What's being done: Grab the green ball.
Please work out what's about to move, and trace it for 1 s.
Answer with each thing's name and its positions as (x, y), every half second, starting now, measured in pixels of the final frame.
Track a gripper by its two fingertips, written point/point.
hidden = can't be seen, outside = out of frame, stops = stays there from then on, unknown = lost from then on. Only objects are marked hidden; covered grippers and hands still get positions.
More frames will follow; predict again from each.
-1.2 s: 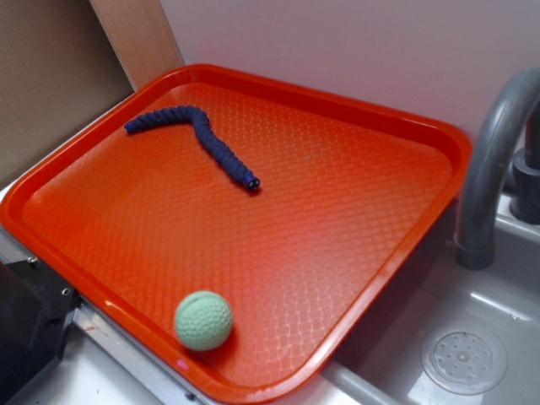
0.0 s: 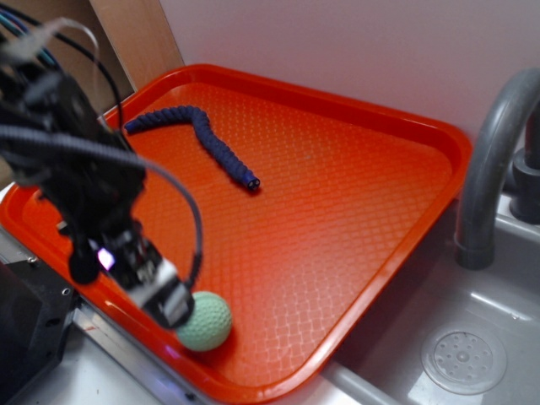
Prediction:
green dimpled ball: (203, 321) (210, 320) (192, 289)
black robot gripper: (179, 316)/(131, 245) (233, 359)/(196, 293) (211, 322)/(189, 278)

